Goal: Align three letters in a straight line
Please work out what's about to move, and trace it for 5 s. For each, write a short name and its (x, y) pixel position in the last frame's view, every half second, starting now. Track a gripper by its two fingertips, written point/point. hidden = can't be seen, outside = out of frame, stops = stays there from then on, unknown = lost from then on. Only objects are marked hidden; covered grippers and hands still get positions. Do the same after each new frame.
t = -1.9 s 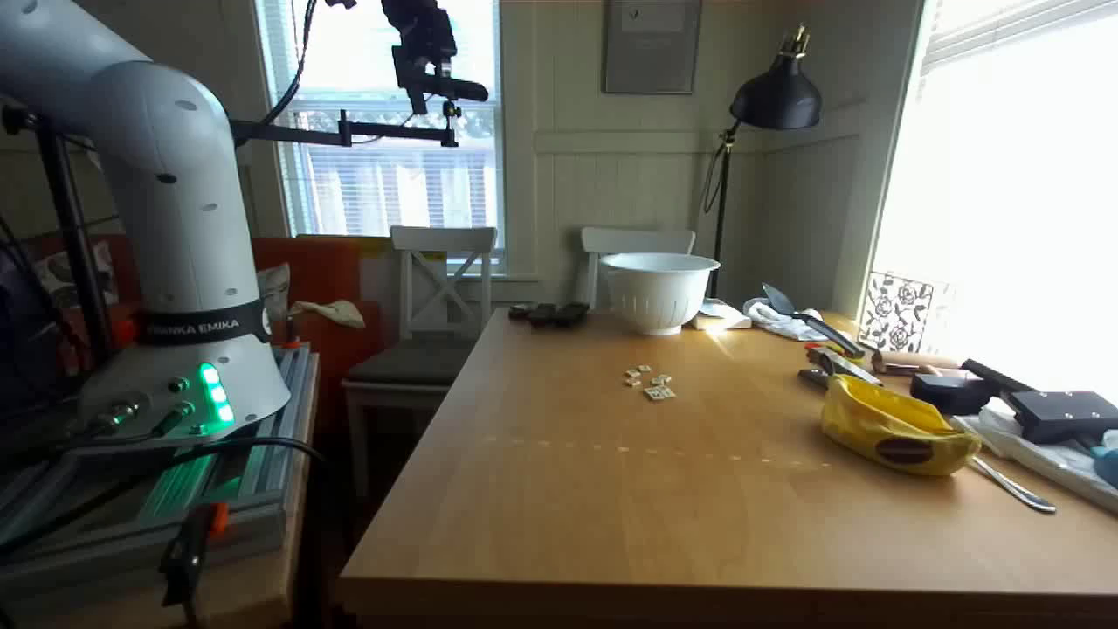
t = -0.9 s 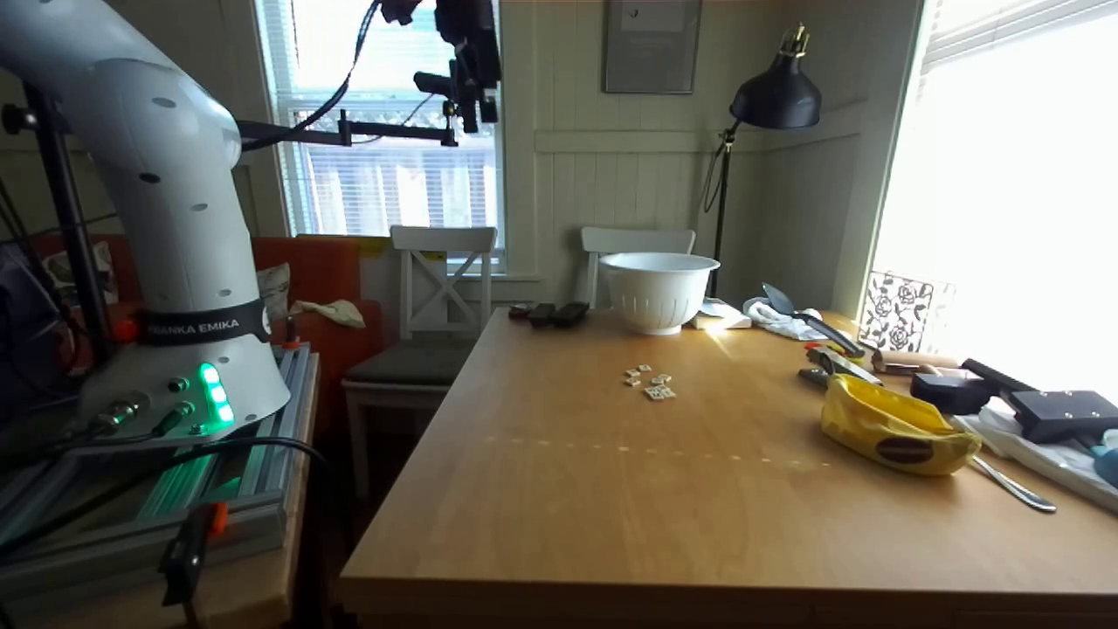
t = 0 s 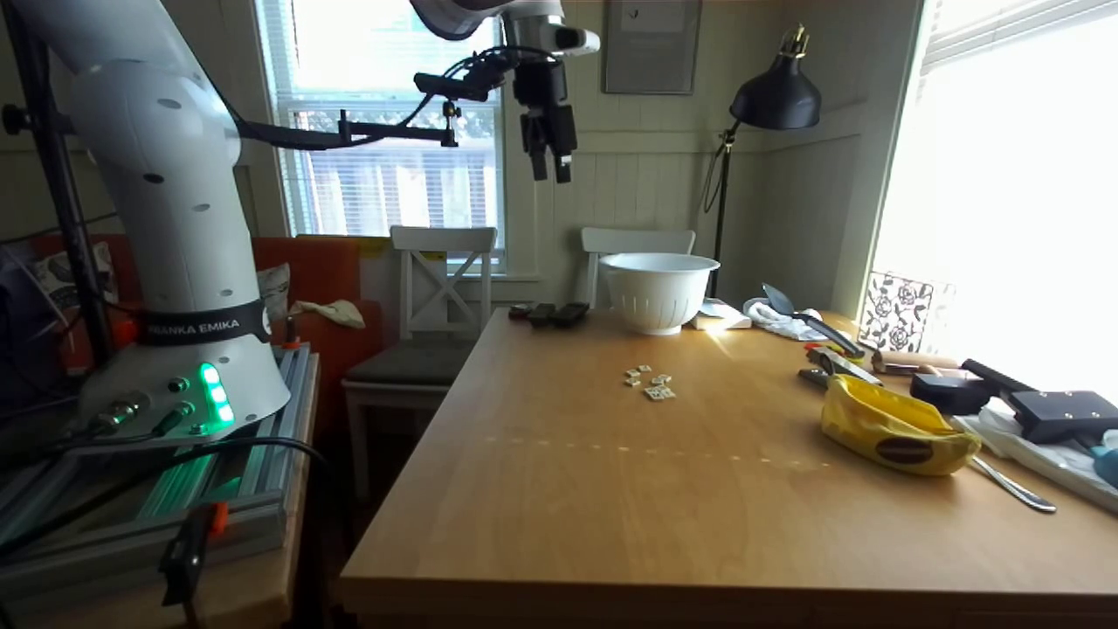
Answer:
gripper: (566, 181)/(545, 179) (570, 200)/(550, 196) (592, 259)/(576, 246) (615, 299)/(598, 283) (627, 327)/(611, 310) (635, 347)/(624, 336) (631, 359)/(629, 358) (634, 370)/(634, 370) stops

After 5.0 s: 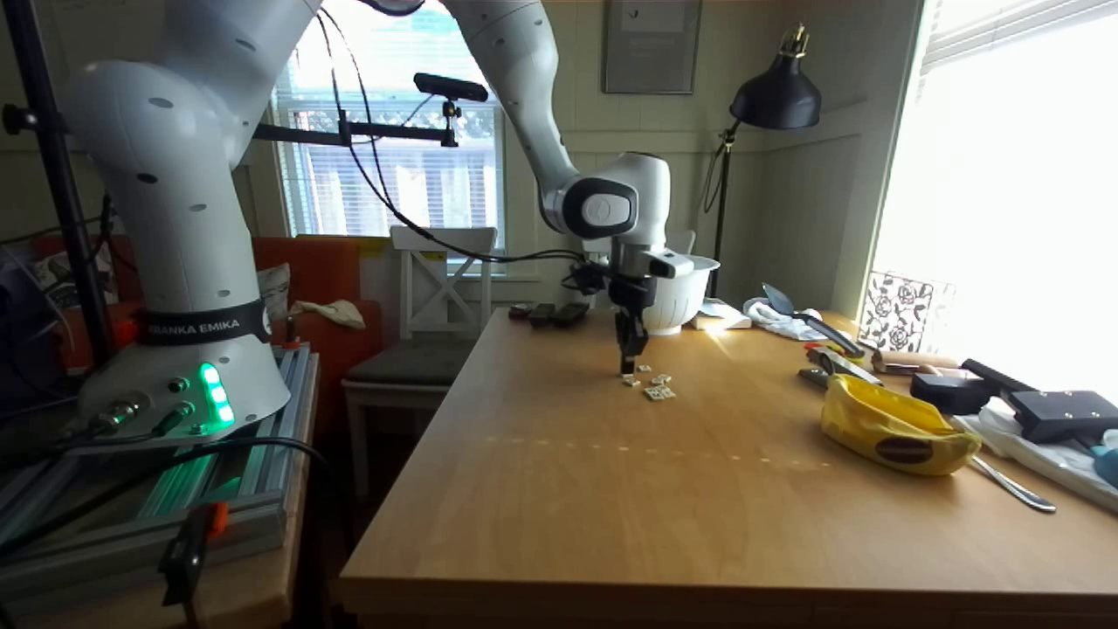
gripper: (628, 372)/(628, 372) (623, 371)/(622, 371) (614, 371)/(614, 370) (618, 352)/(618, 351) (630, 346)/(630, 346) (629, 367)/(629, 367) (641, 377)/(641, 377) (641, 379)/(641, 379) (642, 381)/(642, 380) (634, 381)/(634, 380) (626, 380)/(627, 380)

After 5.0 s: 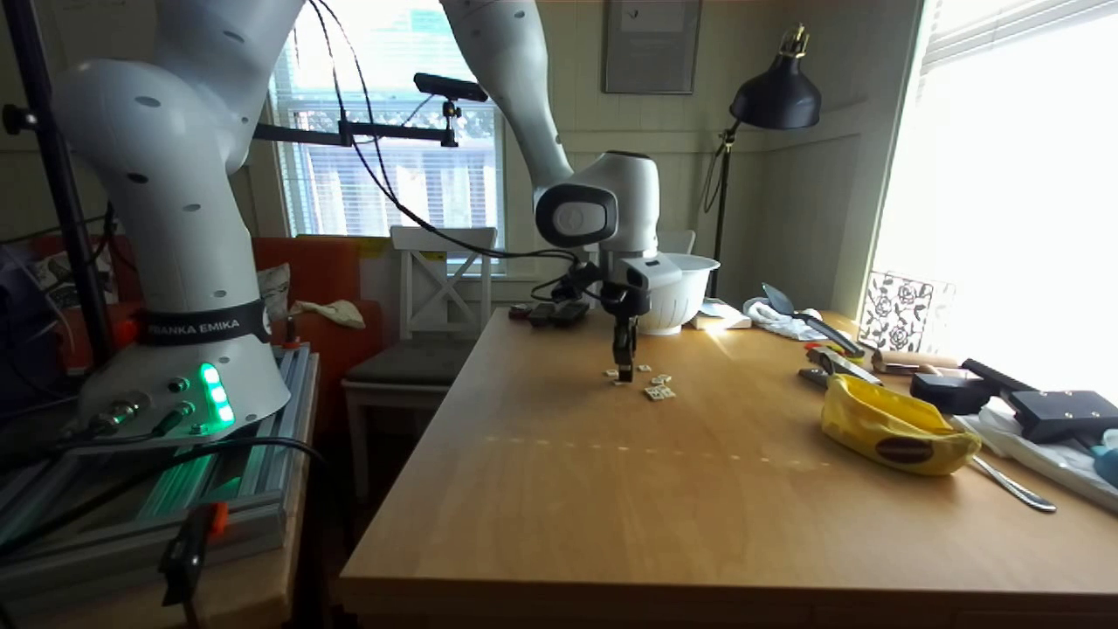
gripper: (626, 380)/(627, 380) (625, 379)/(625, 379) (622, 378)/(622, 378) (622, 377)/(622, 377) (622, 377)/(622, 377) (622, 377)/(623, 377) (623, 377)/(623, 377) (624, 370)/(624, 370) (636, 358)/(636, 358) (653, 356)/(653, 356) (658, 366)/(658, 366)

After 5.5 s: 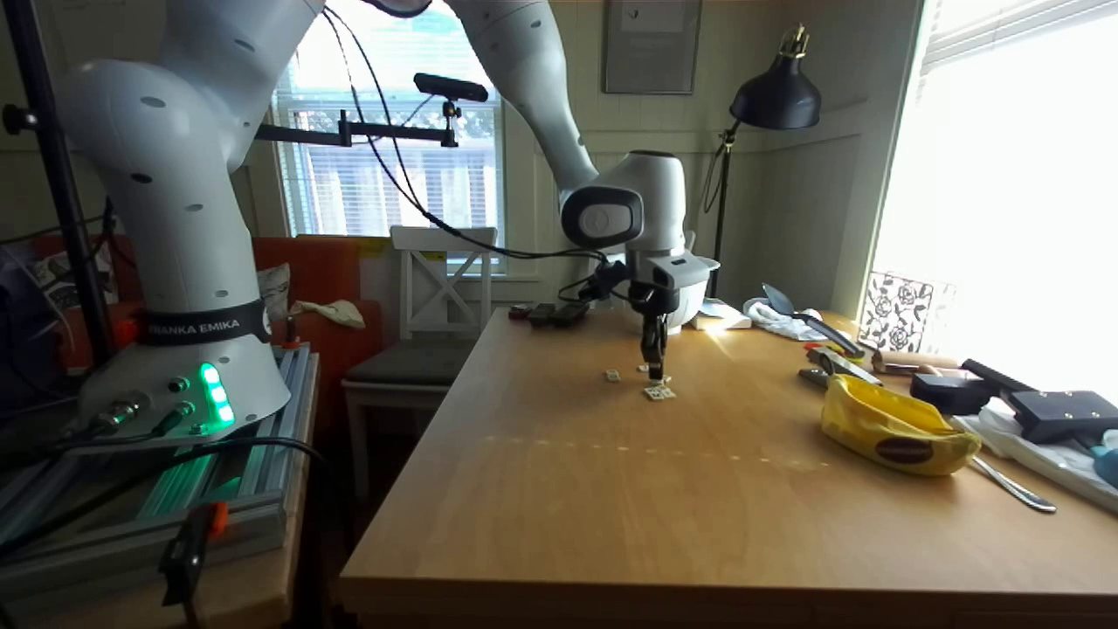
cream letter tile: (657, 381) (659, 383) (657, 383) (645, 381) (631, 381) (625, 383) stops
gripper: (656, 377)/(657, 377) (660, 379)/(660, 379) (657, 379)/(657, 378) (645, 377)/(645, 376) (631, 378)/(631, 378) (625, 380)/(625, 379) stops

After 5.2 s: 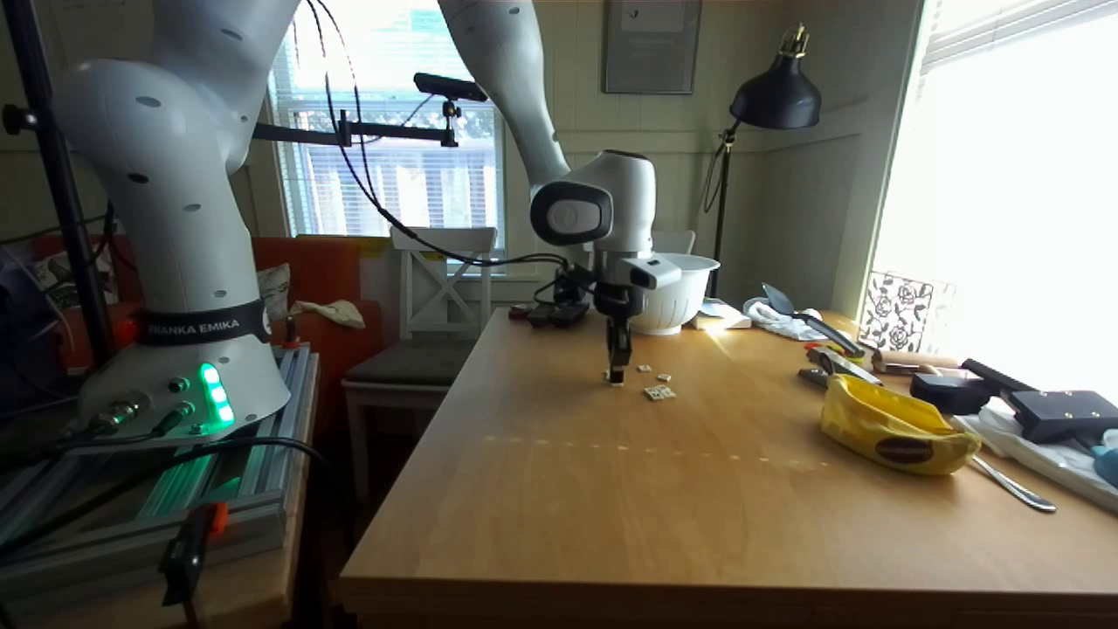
gripper: (617, 381)/(617, 381) (616, 380)/(616, 380) (616, 379)/(616, 379) (616, 379)/(616, 379) (616, 379)/(616, 379) (616, 379)/(616, 379) (617, 377)/(617, 377) (621, 367)/(620, 360) (621, 361)/(616, 342) (620, 352)/(614, 329) (615, 341)/(610, 319)

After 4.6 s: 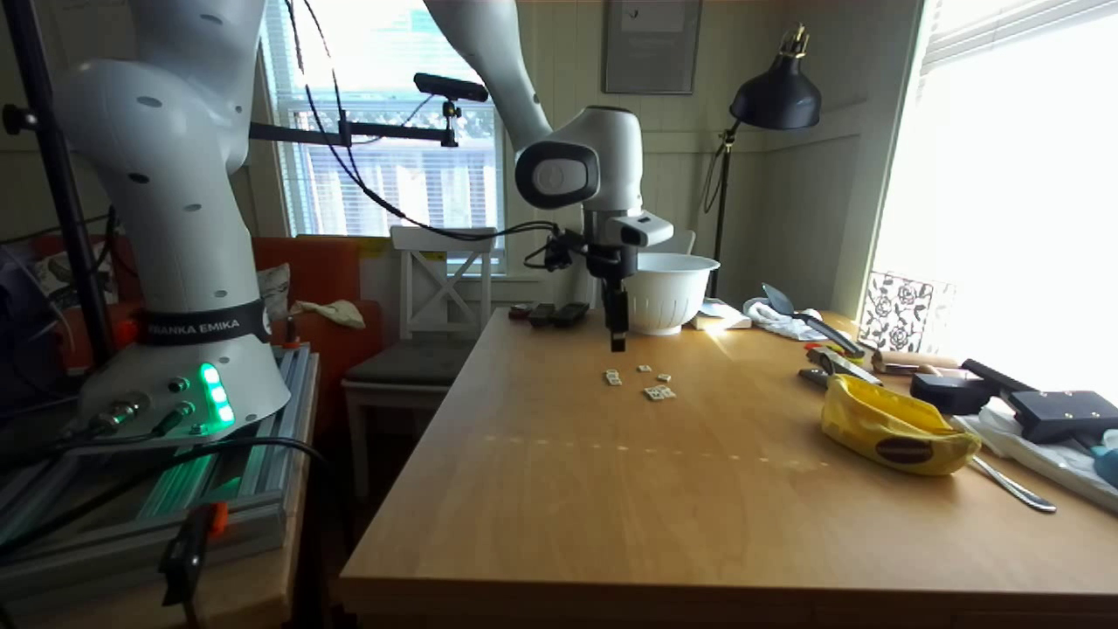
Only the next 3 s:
gripper: (619, 350)/(613, 328) (614, 339)/(609, 317) (606, 329)/(602, 308) (607, 318)/(600, 301) (601, 303)/(593, 288) (593, 294)/(587, 280) (593, 294)/(587, 280)

